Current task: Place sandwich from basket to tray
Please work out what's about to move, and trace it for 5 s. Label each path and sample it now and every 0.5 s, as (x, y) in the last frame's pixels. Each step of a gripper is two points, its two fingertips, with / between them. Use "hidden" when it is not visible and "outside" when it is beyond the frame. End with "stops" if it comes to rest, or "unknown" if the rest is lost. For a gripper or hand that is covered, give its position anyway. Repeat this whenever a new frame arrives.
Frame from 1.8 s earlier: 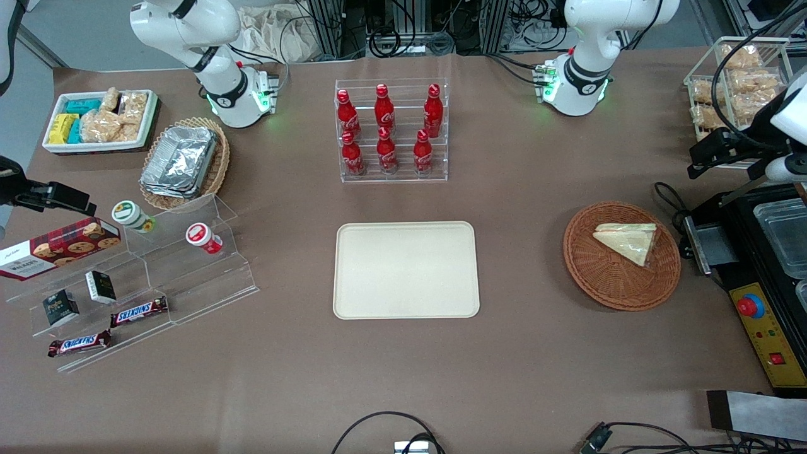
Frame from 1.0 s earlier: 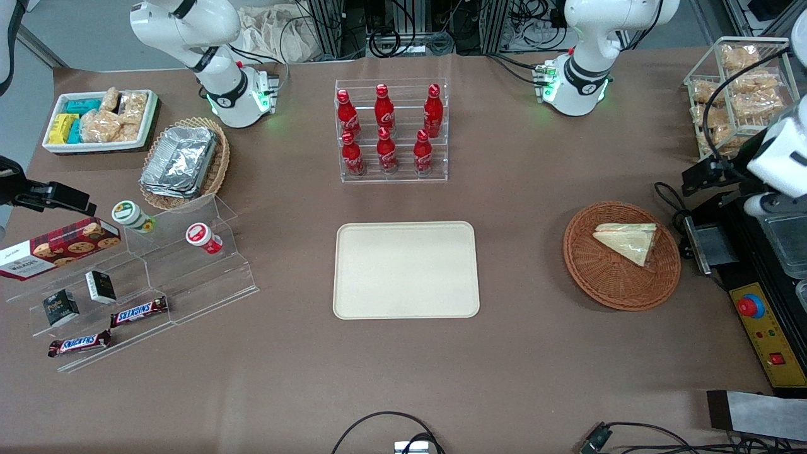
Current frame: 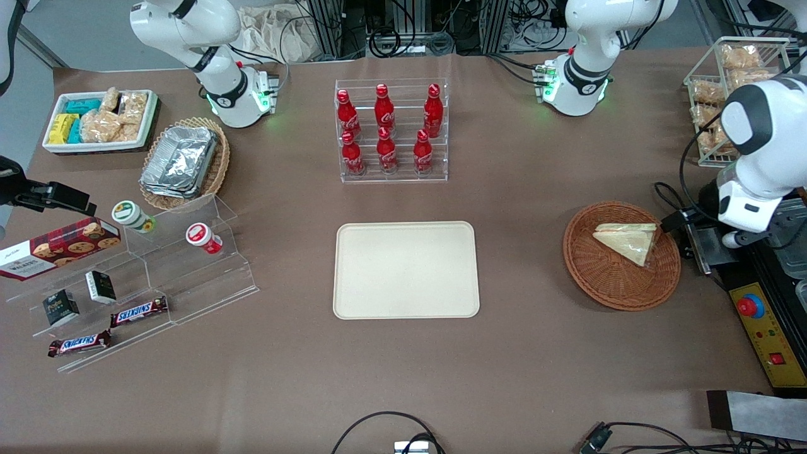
wrapped triangular sandwich: (629, 241) (629, 241) (629, 241) (629, 241) (628, 241) (627, 242) (630, 239) (622, 231) (588, 225) (546, 225) (506, 228)
gripper: (665, 229)/(698, 214) (648, 229)/(675, 213) (636, 234)/(659, 217) (634, 240)/(656, 222) (632, 244)/(654, 226) (631, 245)/(643, 235) (635, 241)/(643, 235) (633, 230)/(644, 226) (589, 221)/(602, 220) (545, 214)/(554, 216) (506, 215)/(515, 217)

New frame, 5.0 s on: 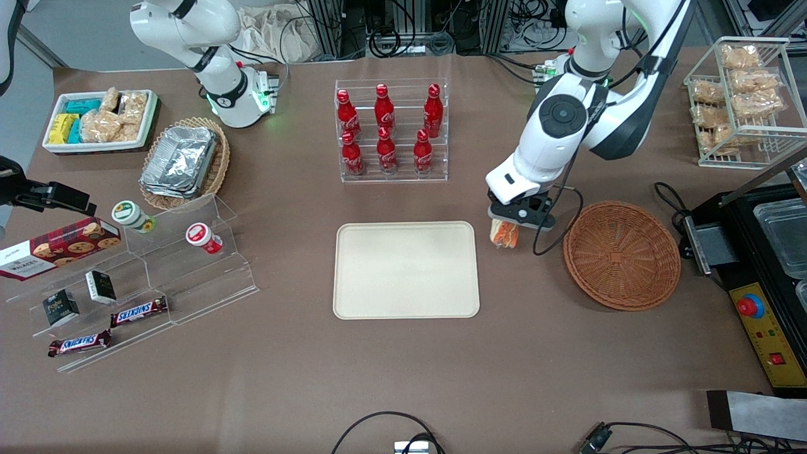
wrapped triangular sandwich: (504, 228) (483, 245) (461, 261) (453, 270) (453, 271) (454, 268) stops
gripper: (505, 215)/(514, 217) (473, 233)/(482, 236) (458, 251)/(467, 253) (454, 262)/(462, 264) (451, 262)/(460, 265) (442, 261)/(469, 267) (452, 276)/(489, 280) (498, 285)/(540, 282) (552, 290)/(596, 279) (575, 292)/(619, 278) (623, 266)/(671, 258)

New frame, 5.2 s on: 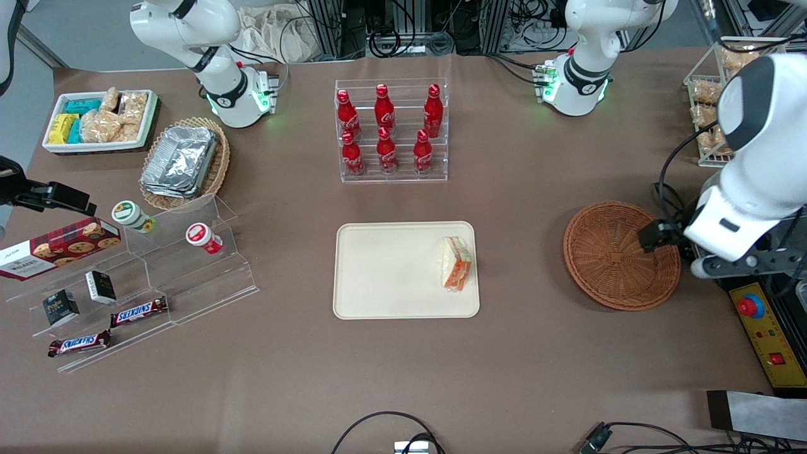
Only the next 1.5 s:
gripper: (647, 249)/(698, 243) (711, 190)/(772, 190) (708, 166)/(769, 168) (706, 165)/(766, 167)

